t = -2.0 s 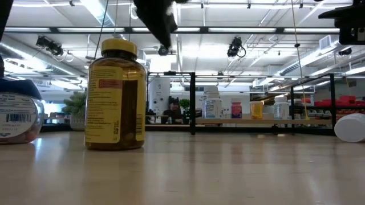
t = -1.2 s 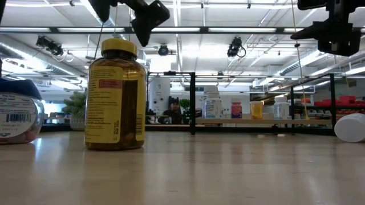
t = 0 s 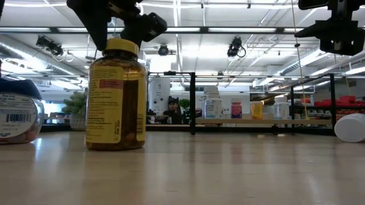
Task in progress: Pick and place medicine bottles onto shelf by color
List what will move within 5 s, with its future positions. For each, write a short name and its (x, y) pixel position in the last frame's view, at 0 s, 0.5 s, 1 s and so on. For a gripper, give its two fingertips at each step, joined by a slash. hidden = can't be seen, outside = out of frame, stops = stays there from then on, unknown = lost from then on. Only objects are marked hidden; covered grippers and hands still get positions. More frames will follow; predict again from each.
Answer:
amber bottle with yellow cap and label: (116, 95) (168, 91) (199, 90) (219, 100) (221, 107) stops
robot's left gripper: (130, 63)/(103, 52) (173, 62)/(156, 57) (202, 65)/(193, 61) (223, 75)/(219, 73) (220, 83)/(216, 80) (213, 70)/(213, 63) (201, 39)/(203, 27) (194, 25)/(193, 13) (196, 3)/outside (149, 15)/(148, 6) (133, 22)/(132, 6)
robot's right gripper: outside/(297, 37) outside/(298, 33) outside/(297, 23) outside/(297, 21) outside/(293, 23) (268, 5)/(274, 39) (240, 41)/(246, 57) (233, 56)/(236, 68) (234, 57)/(242, 78) (226, 51)/(231, 65) (217, 72)/(223, 81)

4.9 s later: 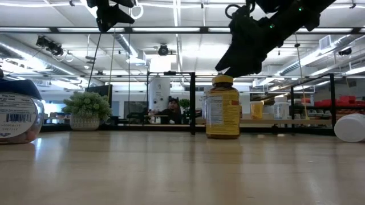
amber bottle with yellow cap and label: (222, 108) (226, 108) (226, 108) (237, 101) (247, 95) (250, 94) (244, 97) stops
robot's left gripper: (133, 21)/(132, 6) (131, 23)/(130, 7) (131, 23)/(130, 8) (131, 23)/(131, 8) (127, 27)/(126, 13) (128, 27)/(127, 13) (127, 27)/(127, 13) (127, 27)/(127, 13) (100, 45)/(98, 29) (48, 53)/(42, 32) (46, 51)/(44, 30)
robot's right gripper: (218, 70)/(224, 80) (223, 82)/(230, 89) (222, 81)/(229, 88) (223, 81)/(229, 87) (241, 69)/(249, 74) (245, 73)/(255, 75) (237, 79)/(247, 81) (239, 81)/(249, 83) (238, 75)/(251, 79) (234, 42)/(247, 50) (232, 23)/(243, 40)

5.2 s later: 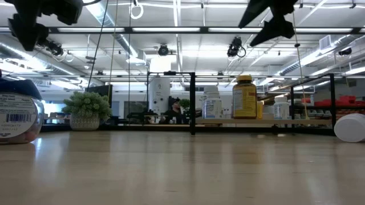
clear jar with blue lid: (10, 112) (10, 112) (10, 112) (18, 111) (68, 99) (135, 80) (187, 84) (201, 97) (201, 102) (200, 103) (204, 103)
robot's left gripper: (28, 51)/(28, 28) (18, 71)/(8, 52) (18, 103)/outside (12, 113)/outside (69, 102)/(66, 95) (133, 81)/(134, 73) (190, 83)/(193, 75) (201, 99)/(205, 93) (200, 103)/(203, 98) stops
robot's right gripper: (240, 28)/(251, 45) (259, 43)/(270, 65) (270, 33)/(279, 59) (280, 25)/(289, 55) (315, 5)/(319, 46) outside/(339, 39) outside outside outside outside/(356, 27) outside/(355, 22)

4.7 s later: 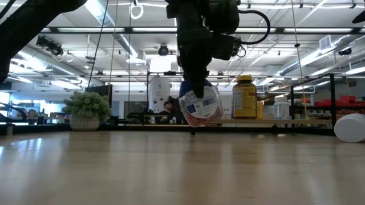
clear jar with blue lid: (200, 103) (206, 102) (203, 111) (202, 116) (202, 116) (202, 116) (202, 116) (215, 112) (248, 102) (275, 93) (283, 90)
robot's left gripper: (199, 103)/(200, 98) (205, 102)/(205, 97) (204, 102)/(205, 96) (190, 82)/(190, 72) (194, 40)/(194, 27) (156, 38)/(156, 25) (138, 36)/(138, 24) stops
robot's right gripper: outside/(355, 23) outside/(356, 22) outside/(349, 23) (301, 4)/(314, 41) (251, 34)/(261, 59) (204, 76)/(218, 86) (194, 102)/(209, 107) (197, 104)/(207, 108) (234, 95)/(246, 98) (269, 83)/(282, 87) (277, 78)/(290, 82)

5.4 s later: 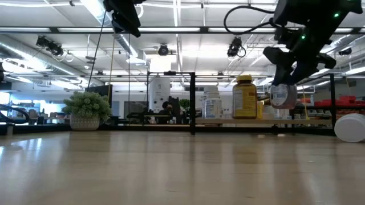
clear jar with blue lid: (284, 93) (280, 102) (275, 104) stops
robot's left gripper: (139, 36)/(139, 26) (137, 36)/(137, 27) (131, 39)/(131, 29) (131, 39)/(131, 29) (132, 39)/(133, 30) (139, 36)/(139, 26) (143, 34)/(144, 24) (142, 33)/(142, 23) (140, 29)/(141, 18) (132, 26)/(131, 14) (124, 20)/(121, 6)
robot's right gripper: (277, 85)/(289, 85) (274, 92)/(285, 92) (269, 99)/(280, 99) (269, 100)/(281, 101) (267, 100)/(282, 102) (286, 91)/(302, 92) (293, 77)/(308, 84) outside/(348, 85) outside/(336, 106) outside/(344, 125) outside/(353, 134)

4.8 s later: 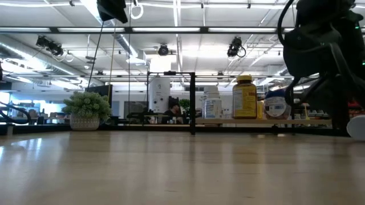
white pill bottle: (361, 128) (356, 127) (349, 127) stops
robot's left gripper: (125, 22)/(124, 9) (124, 21)/(122, 7) (126, 23)/(124, 10) (131, 21)/(127, 11) (128, 24)/(122, 15) (130, 32)/(126, 24) (138, 31)/(136, 23) (183, 13)/(184, 1) (191, 22)/(194, 9) (186, 26)/(189, 12) (184, 28)/(187, 15)
robot's right gripper: outside/(351, 134) (361, 124)/(346, 122) (314, 67)/(316, 67) (342, 86)/outside (344, 105)/outside (341, 114)/outside (348, 109)/outside (298, 55)/(317, 55) (317, 71)/(328, 69) (356, 93)/outside (348, 96)/(356, 92)

